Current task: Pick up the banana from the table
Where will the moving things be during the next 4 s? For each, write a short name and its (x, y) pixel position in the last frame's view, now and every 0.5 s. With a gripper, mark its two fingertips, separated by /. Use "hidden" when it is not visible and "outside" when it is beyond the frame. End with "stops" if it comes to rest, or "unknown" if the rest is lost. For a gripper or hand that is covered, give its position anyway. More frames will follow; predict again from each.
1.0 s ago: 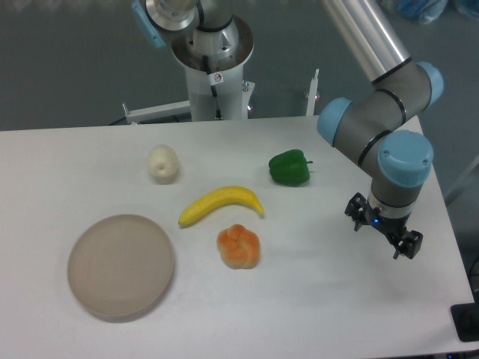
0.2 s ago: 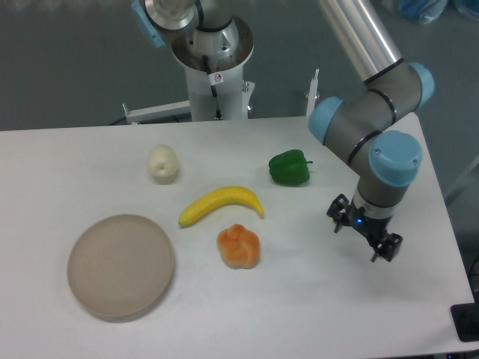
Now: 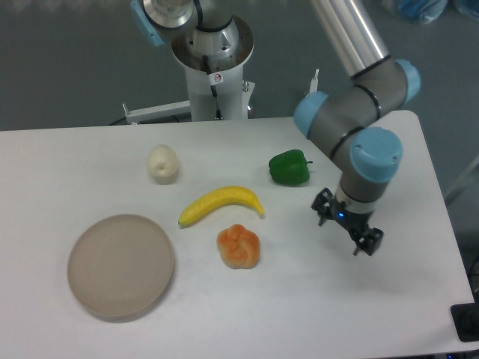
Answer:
yellow banana: (221, 203) (221, 203) (221, 203) (221, 203) (221, 203) (228, 206) (242, 208) (283, 224) (335, 246)
gripper: (353, 252)/(321, 225) (307, 229)/(280, 201) (254, 213)/(234, 182) (235, 211)/(218, 181) (227, 202)/(220, 191) (226, 201)/(225, 200) (238, 201)/(237, 200) (281, 217)/(280, 217) (346, 245)/(345, 244)

